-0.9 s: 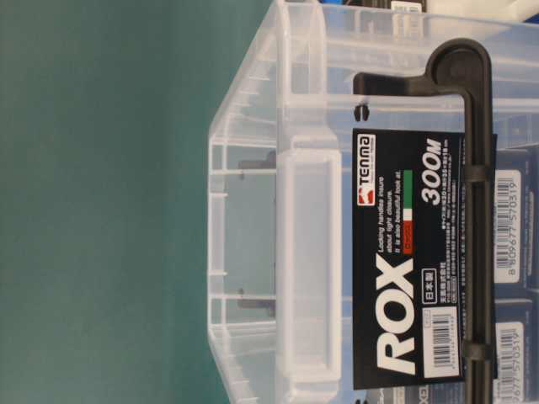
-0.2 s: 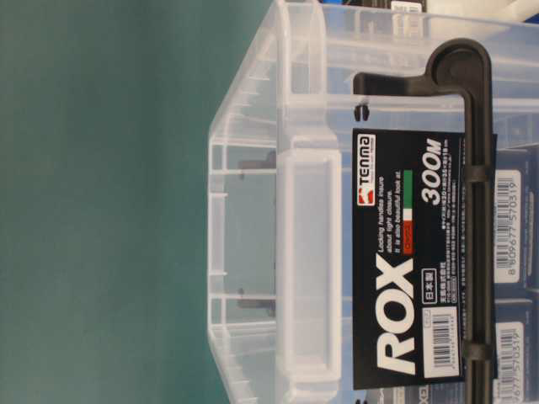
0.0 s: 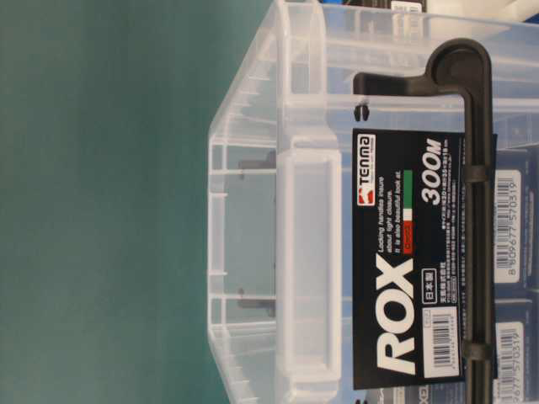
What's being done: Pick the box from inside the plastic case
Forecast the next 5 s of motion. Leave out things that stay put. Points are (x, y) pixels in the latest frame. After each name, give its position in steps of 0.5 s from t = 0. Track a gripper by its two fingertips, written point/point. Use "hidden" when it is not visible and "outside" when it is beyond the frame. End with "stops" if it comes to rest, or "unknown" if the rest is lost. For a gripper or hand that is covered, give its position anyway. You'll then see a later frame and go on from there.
small black Dynamixel box with white label: (476, 221) (476, 221) (476, 221) (476, 221) (476, 221) (445, 223) (393, 227) (188, 187) (66, 67) (187, 2) (354, 3)
black robot gripper: outside (183, 151)/(177, 145) (295, 209)/(260, 197) (387, 224)/(342, 213) (432, 216)/(391, 210) (421, 218)/(384, 212) (376, 227)/(342, 218) (173, 188)/(153, 178) outside outside outside

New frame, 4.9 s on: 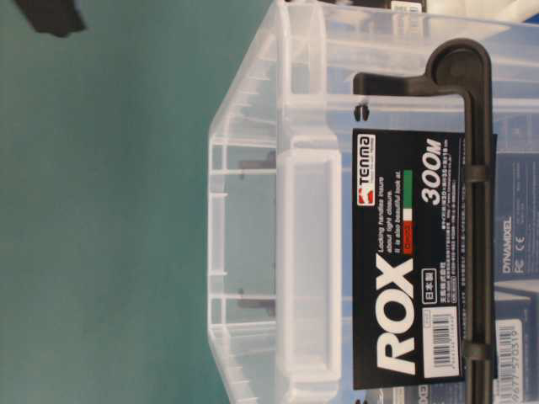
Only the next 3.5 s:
small black Dynamixel box with white label: (349, 2) (380, 7) (405, 12) (411, 13) (429, 17) stops
black robot gripper: outside outside (384, 19)/(376, 2) (387, 27)/(379, 3) (350, 46)/(345, 8) (170, 46)/(175, 20) outside outside

